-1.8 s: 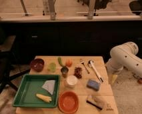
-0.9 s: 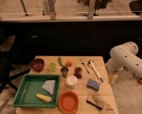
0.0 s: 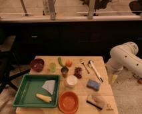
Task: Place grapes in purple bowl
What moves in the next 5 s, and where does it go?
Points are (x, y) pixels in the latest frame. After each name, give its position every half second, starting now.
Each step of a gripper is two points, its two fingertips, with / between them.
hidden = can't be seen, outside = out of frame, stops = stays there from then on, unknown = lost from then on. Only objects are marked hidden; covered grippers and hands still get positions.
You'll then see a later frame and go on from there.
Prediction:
robot's right gripper: (110, 83)/(106, 67) (110, 83)/(106, 67) (110, 83)/(106, 67) (108, 81)/(105, 65) (99, 75)/(101, 61) (95, 77)/(102, 65) (94, 77)/(101, 65) (88, 76)/(97, 65) (84, 75)/(93, 65) (80, 76)/(89, 67) (76, 78)/(84, 68)

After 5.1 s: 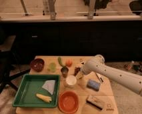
robot's right gripper: (76, 77)/(83, 68) (75, 77)/(83, 67) (75, 77)/(83, 68) (75, 77)/(82, 68) (74, 78)/(81, 68) (74, 78)/(81, 68) (75, 76)/(79, 70) (77, 73)/(77, 73) (77, 73)/(77, 73) (77, 73)/(77, 73) (77, 71)/(78, 71)

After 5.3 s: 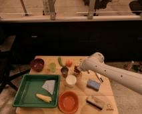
dark red grapes: (77, 70) (77, 65) (71, 63) (66, 62) (66, 61) (63, 59) (59, 57) (54, 56) (49, 56) (48, 56) (47, 57)
robot's right gripper: (78, 67)/(79, 67) (78, 62)/(79, 61) (72, 60)/(73, 59) (66, 58)/(66, 57) (66, 58)/(66, 57) (65, 56)/(65, 55) (61, 53)/(61, 52) (55, 53)/(55, 52) (50, 52)/(50, 51) (48, 52)/(48, 52) (48, 52)/(48, 52)

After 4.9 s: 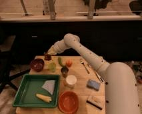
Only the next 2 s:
dark red grapes: (48, 57) (42, 57) (36, 58) (34, 60) (35, 61)
robot's right gripper: (48, 52)/(48, 52) (42, 53)/(42, 52) (36, 54)/(36, 53) (34, 56)/(34, 55) (36, 57)/(36, 56)

